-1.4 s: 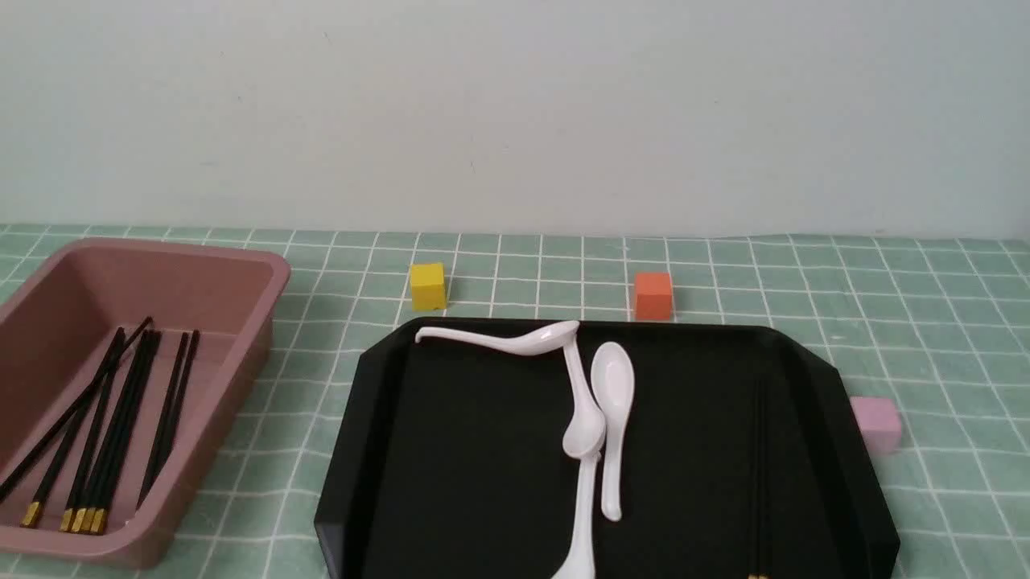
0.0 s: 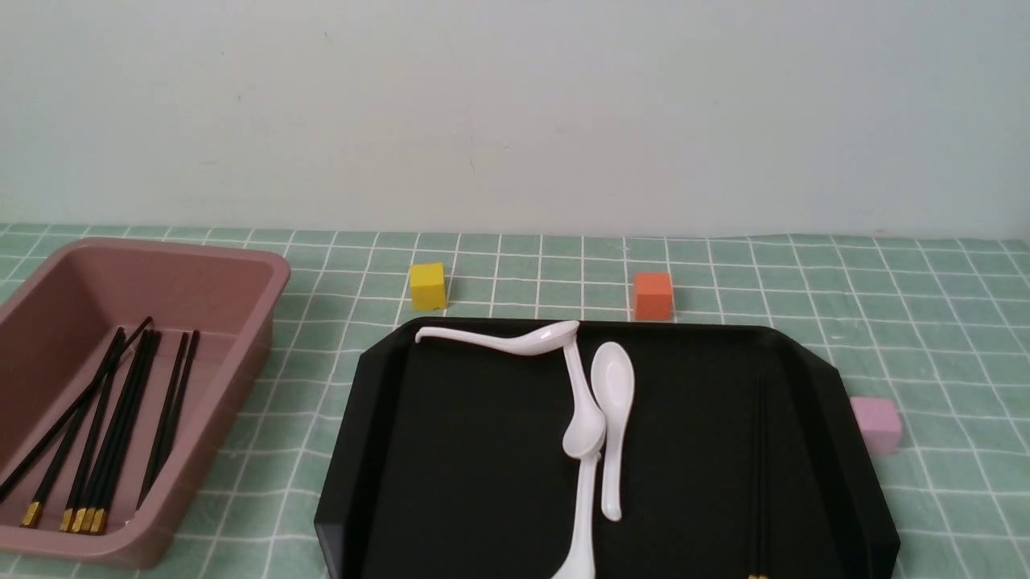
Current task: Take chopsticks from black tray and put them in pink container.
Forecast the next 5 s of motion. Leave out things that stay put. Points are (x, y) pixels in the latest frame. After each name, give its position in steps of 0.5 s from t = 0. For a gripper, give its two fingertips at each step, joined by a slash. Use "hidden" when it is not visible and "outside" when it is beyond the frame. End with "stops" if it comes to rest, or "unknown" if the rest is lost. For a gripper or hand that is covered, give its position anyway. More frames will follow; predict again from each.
black chopsticks with gold ends: (760, 479) (760, 479) (760, 479) (760, 479) (760, 479) (760, 479) (744, 442) (518, 199) (92, 235) (116, 433) (116, 433)
robot's right gripper: outside outside outside (901, 568)/(906, 570) (740, 573)/(774, 576) (740, 565)/(788, 572) (749, 562)/(770, 565) (506, 287)/(527, 293) (83, 323)/(107, 327) (74, 388)/(119, 393) (200, 275)/(211, 276)

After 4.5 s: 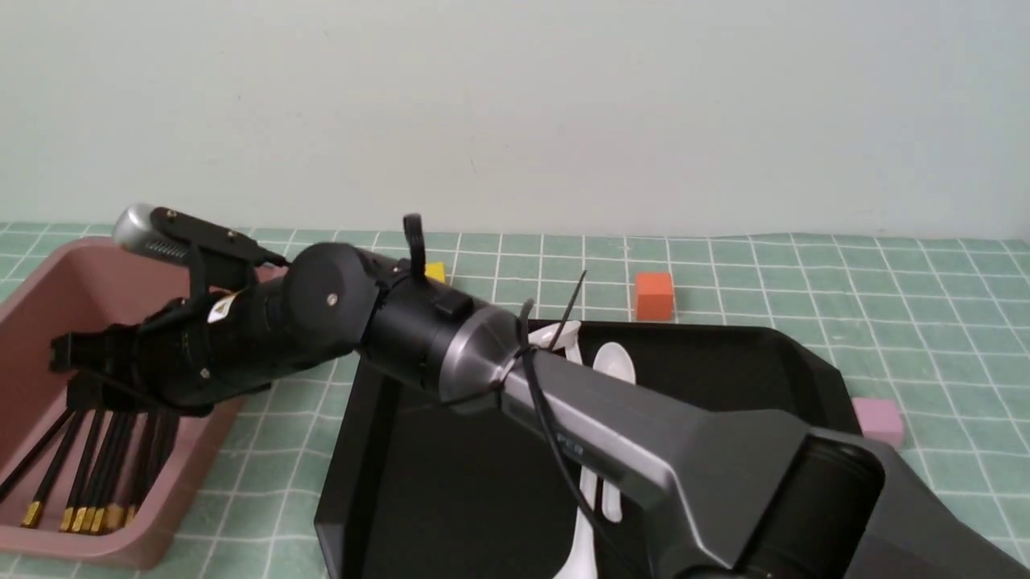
robot's right gripper: (74, 388)/(119, 393) (200, 275)/(211, 276) outside (983, 171)/(985, 170) (959, 436)/(962, 434) (941, 481)/(945, 478) (997, 489)/(1003, 486) outside outside stops

